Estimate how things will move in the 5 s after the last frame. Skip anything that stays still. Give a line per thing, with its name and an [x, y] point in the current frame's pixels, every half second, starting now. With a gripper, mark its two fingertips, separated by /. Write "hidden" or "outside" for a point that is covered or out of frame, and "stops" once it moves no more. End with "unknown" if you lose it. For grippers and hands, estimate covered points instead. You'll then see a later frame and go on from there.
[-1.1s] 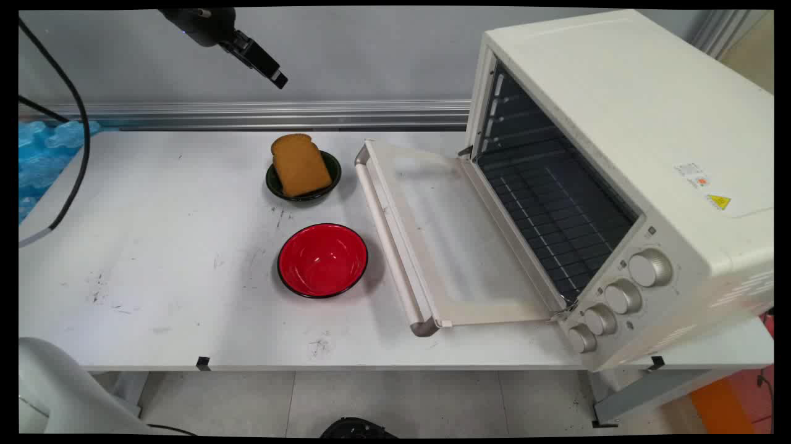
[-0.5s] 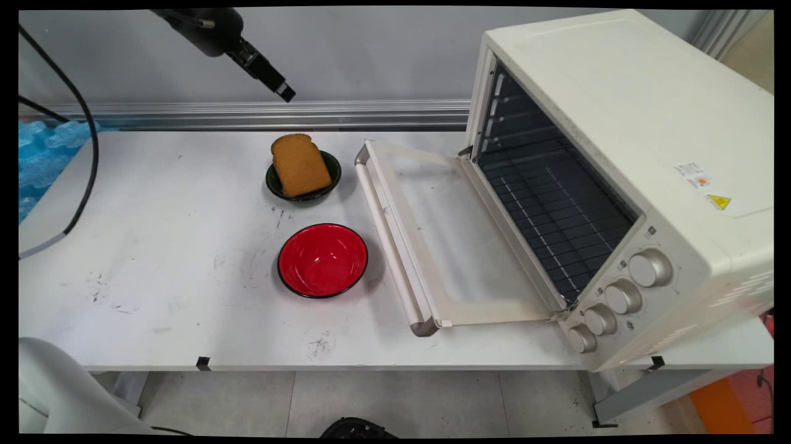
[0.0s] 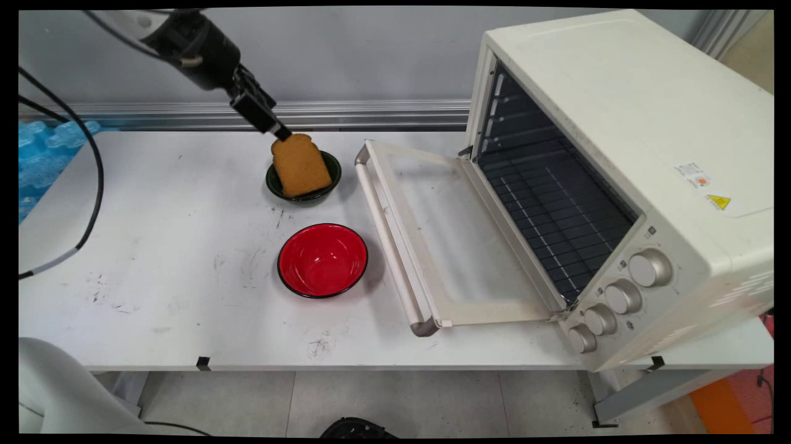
glass toaster oven door: [447, 232] [447, 232] [447, 232] [447, 232] [447, 232] [447, 232] [447, 232] [448, 231] [449, 231] [454, 222] [466, 210]
black robot gripper: [285, 136]/[273, 105] [292, 177]/[285, 140] [311, 208]/[306, 167] [335, 232]/[331, 191] [360, 257]/[356, 214] [375, 269]/[370, 227] [381, 263]/[379, 250] [384, 258]/[382, 251] [385, 255]/[384, 248] [396, 241]/[395, 235] [415, 223]/[413, 217]

